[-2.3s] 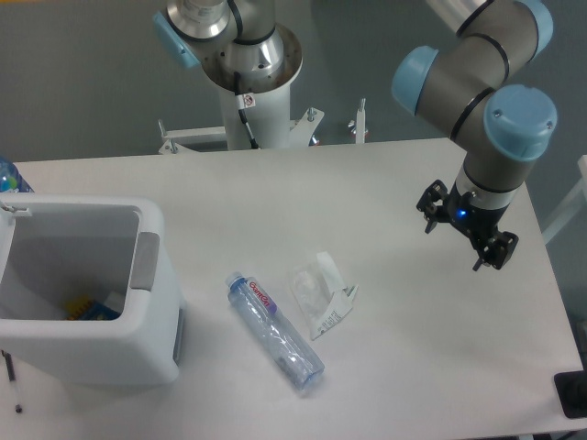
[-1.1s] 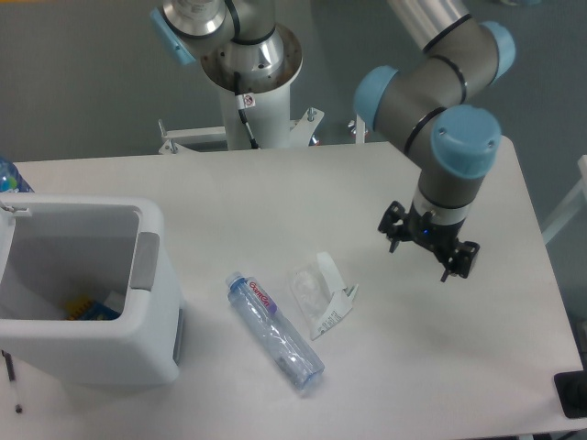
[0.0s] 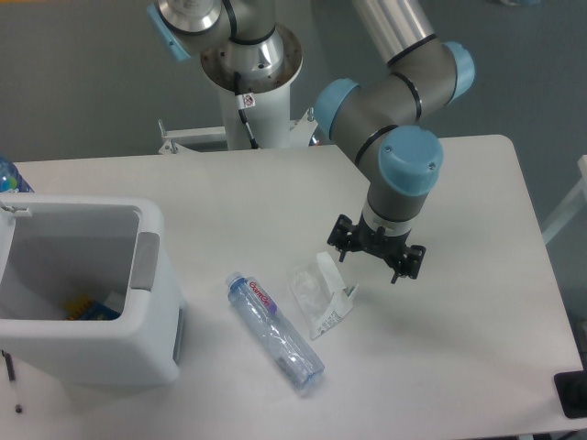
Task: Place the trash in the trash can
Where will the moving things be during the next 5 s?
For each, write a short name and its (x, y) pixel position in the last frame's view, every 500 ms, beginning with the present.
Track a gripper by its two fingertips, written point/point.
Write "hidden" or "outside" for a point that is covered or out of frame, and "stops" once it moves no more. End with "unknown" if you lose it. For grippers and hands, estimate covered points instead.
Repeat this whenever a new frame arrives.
white plastic wrapper: (323, 295) (323, 295) (323, 295) (323, 296) (330, 296) (335, 295) (325, 294) (306, 294) (285, 292) (205, 281) (138, 274)
gripper: (391, 277)/(344, 258) (359, 266)/(315, 245) (349, 277)/(309, 261) (336, 273)/(330, 271) (338, 272)/(338, 272) (361, 269)/(361, 269) (349, 277)/(349, 277) (329, 276)/(329, 276) (313, 266)/(313, 266) (269, 249)/(269, 249) (164, 241)/(164, 241)

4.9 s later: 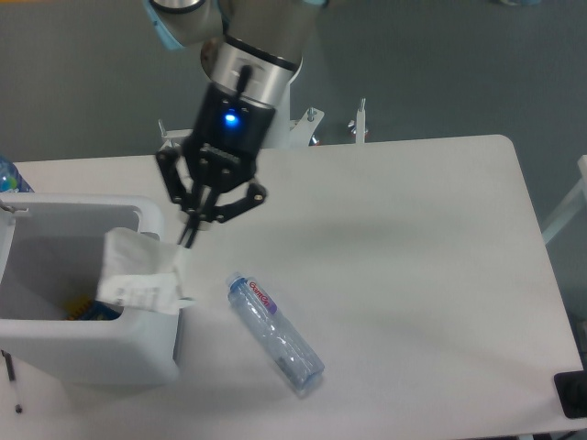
white plastic wrapper: (143, 272) (121, 279) (98, 285) (84, 292) (99, 300) stops
gripper: (182, 242)/(182, 242) (128, 246)/(121, 242) (126, 251)/(90, 232) (142, 257)/(85, 227) (201, 266)/(141, 240) (313, 314)/(252, 304) (351, 356)/(295, 362) (345, 365)/(292, 375) (334, 367)/(286, 383) (330, 365)/(284, 382) (325, 364)/(281, 381)

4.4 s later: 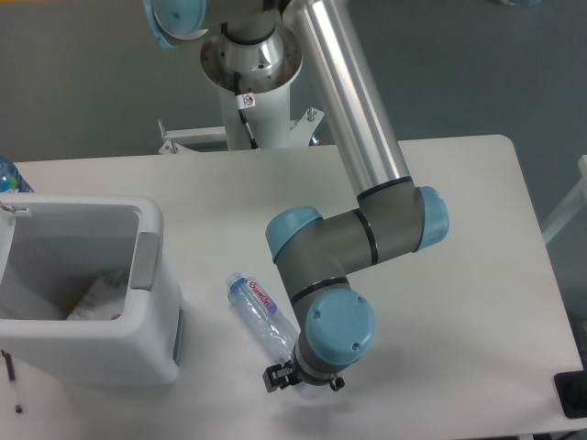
clear plastic water bottle: (275, 333) (273, 332) (273, 331) (277, 330) (278, 337) (279, 344) (280, 348) (264, 339) (240, 323) (215, 307) (170, 303)
gripper: (329, 365)/(283, 382) (325, 364)/(281, 381) (323, 365)/(283, 380) (314, 368)/(289, 378) (316, 376)/(291, 386) (319, 389)/(292, 400) (333, 391)/(303, 401) (323, 375)/(287, 381) (296, 352)/(254, 350) (270, 335)/(223, 328) (176, 339)/(122, 326)

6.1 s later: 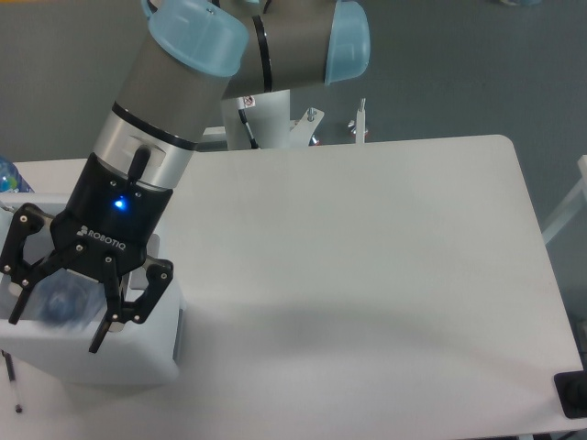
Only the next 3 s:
clear plastic water bottle: (67, 298) (84, 300) (101, 303) stops
gripper: (91, 346)/(17, 321) (115, 325)/(36, 294) (256, 322)/(180, 303) (404, 300)/(342, 291) (470, 298)/(409, 298) (482, 291)/(423, 279) (483, 279)/(429, 255)

